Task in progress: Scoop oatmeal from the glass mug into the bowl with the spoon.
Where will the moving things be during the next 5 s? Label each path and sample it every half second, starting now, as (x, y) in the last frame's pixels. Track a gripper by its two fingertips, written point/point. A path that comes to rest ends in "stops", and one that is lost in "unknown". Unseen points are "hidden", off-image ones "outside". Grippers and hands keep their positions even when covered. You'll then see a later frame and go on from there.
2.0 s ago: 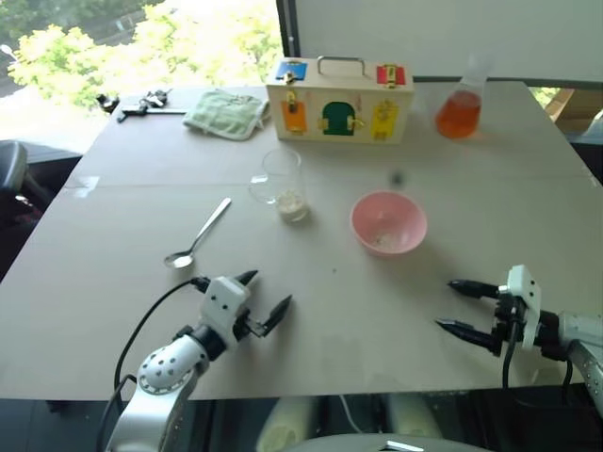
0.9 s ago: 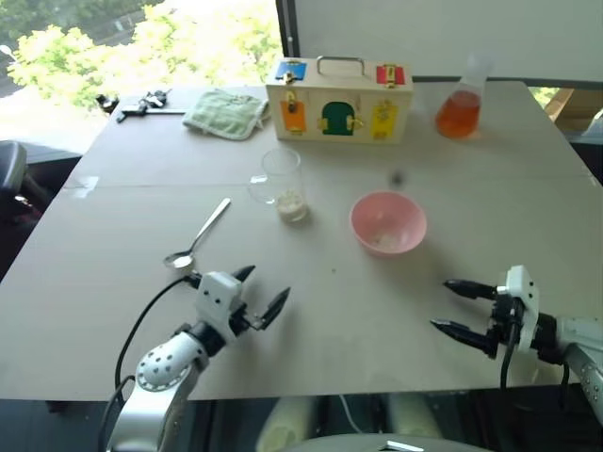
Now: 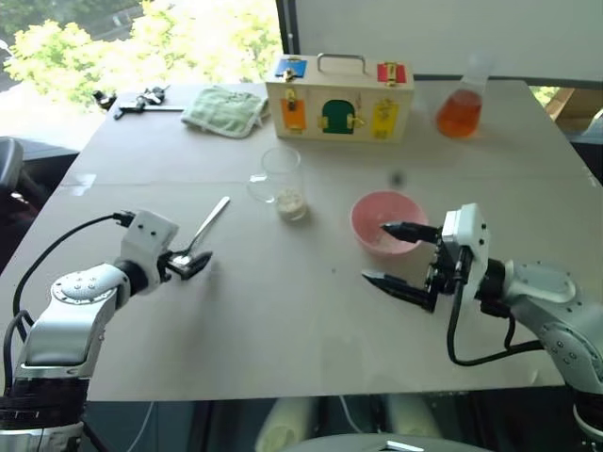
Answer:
metal spoon: (197, 235) (202, 234) (198, 233) (241, 233) (297, 233) (323, 234) (327, 239) (332, 242) (334, 243) (334, 238) (330, 232)
left gripper: (175, 234)/(212, 251) (183, 224)/(219, 242) (195, 233)/(200, 236) (238, 234)/(242, 238) (293, 232)/(295, 237) (317, 233)/(319, 238) (321, 237)/(323, 242) (325, 240)/(327, 245) (327, 241)/(329, 246) (328, 237)/(330, 241) (326, 231)/(328, 236)
right gripper: (381, 226)/(361, 273) (383, 230)/(363, 276) (383, 230)/(363, 276) (377, 229)/(357, 261) (367, 227)/(350, 241) (364, 228)/(350, 236) (362, 230)/(351, 238) (360, 231)/(356, 236) (361, 232)/(357, 237) (364, 233)/(351, 240) (360, 218)/(353, 224)

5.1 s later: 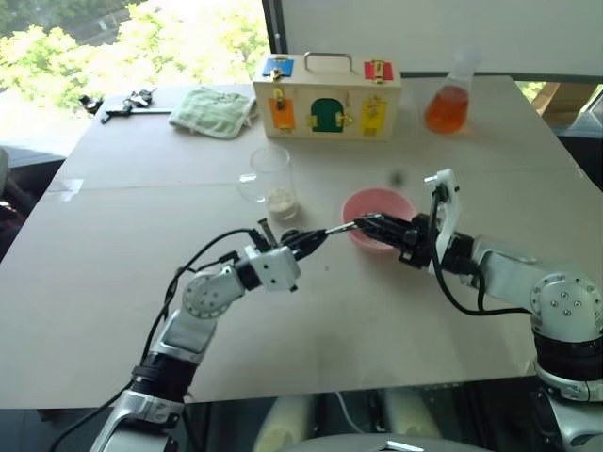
metal spoon: (330, 231) (327, 225) (327, 227) (328, 227) (329, 228) (328, 227) (347, 212) (384, 183) (385, 163) (386, 157) (389, 156)
left gripper: (326, 230)/(328, 234) (322, 225)/(325, 229) (322, 227)/(324, 230) (324, 227)/(326, 231) (326, 228)/(328, 232) (321, 219)/(332, 238) (260, 175)/(296, 215) (163, 124)/(220, 158) (209, 166)/(251, 194) (215, 162)/(255, 184) (223, 163)/(254, 179)
right gripper: (359, 216)/(353, 220) (361, 210)/(354, 217) (361, 211)/(354, 217) (360, 210)/(355, 215) (359, 209)/(355, 214) (358, 208)/(354, 212) (379, 194)/(375, 198) (423, 168)/(420, 171) (429, 147)/(426, 151) (432, 142)/(429, 145) (435, 141)/(431, 145)

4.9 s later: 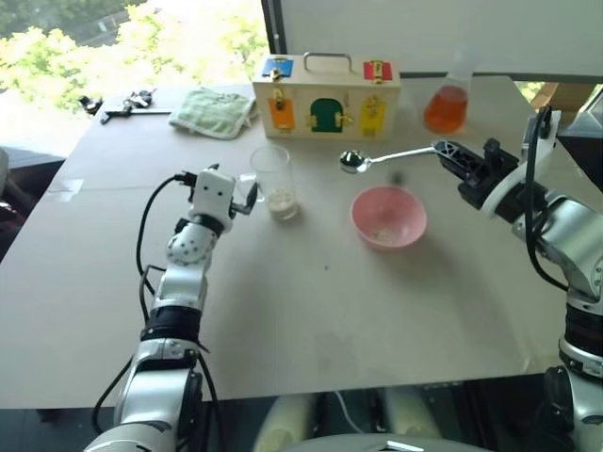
metal spoon: (389, 156) (387, 157) (369, 125) (370, 150) (360, 158) (349, 160) (361, 156) (367, 156) (367, 155) (372, 153) (388, 162)
glass mug: (272, 184) (270, 183) (310, 169) (334, 163) (340, 166) (339, 164) (331, 165) (322, 166) (318, 167) (312, 168) (307, 168)
spoonful of oatmeal: (281, 201) (276, 201) (305, 186) (324, 182) (326, 186) (322, 183) (323, 176) (327, 168) (326, 164) (331, 161) (348, 167)
left gripper: (219, 164)/(256, 182) (238, 162)/(245, 166) (284, 137)/(289, 141) (311, 128)/(316, 133) (318, 130)/(324, 136) (316, 128)/(323, 133) (308, 129)/(314, 135) (299, 130)/(304, 135) (294, 131)/(299, 135) (286, 134)/(291, 138) (278, 136)/(283, 140)
right gripper: (435, 141)/(432, 145) (433, 142)/(430, 146) (421, 102)/(416, 106) (403, 122)/(399, 127) (383, 131)/(378, 135) (371, 133)/(367, 137) (396, 131)/(392, 137) (407, 133)/(403, 139) (410, 135)/(406, 141) (418, 136)/(414, 142) (435, 148)/(432, 153)

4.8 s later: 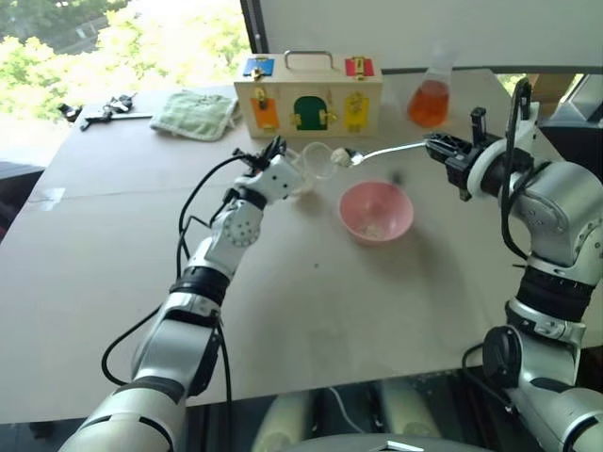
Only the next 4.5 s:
metal spoon: (381, 152) (399, 178) (411, 190) (412, 191) (409, 166) (385, 124) (340, 153) (318, 165) (301, 164) (295, 164)
glass mug: (308, 169) (305, 168) (304, 167) (303, 167) (303, 167) (305, 166) (312, 160) (306, 164) (292, 171) (286, 173)
spoonful of oatmeal: (340, 157) (360, 181) (372, 206) (376, 223) stops
left gripper: (279, 136)/(285, 140) (276, 136)/(282, 140) (274, 136)/(280, 140) (273, 136)/(279, 140) (273, 136)/(279, 140) (275, 135)/(280, 139) (281, 129)/(287, 134) (268, 142)/(282, 147) (233, 165)/(268, 170) (217, 190)/(260, 200)
right gripper: (428, 136)/(424, 141) (446, 166)/(443, 172) (450, 173)/(447, 179) (441, 170)/(436, 176) (445, 150)/(440, 156) (438, 101)/(433, 105) (386, 103)/(380, 109) (383, 125)/(377, 130) (428, 196)/(421, 199) (462, 239)/(439, 247)

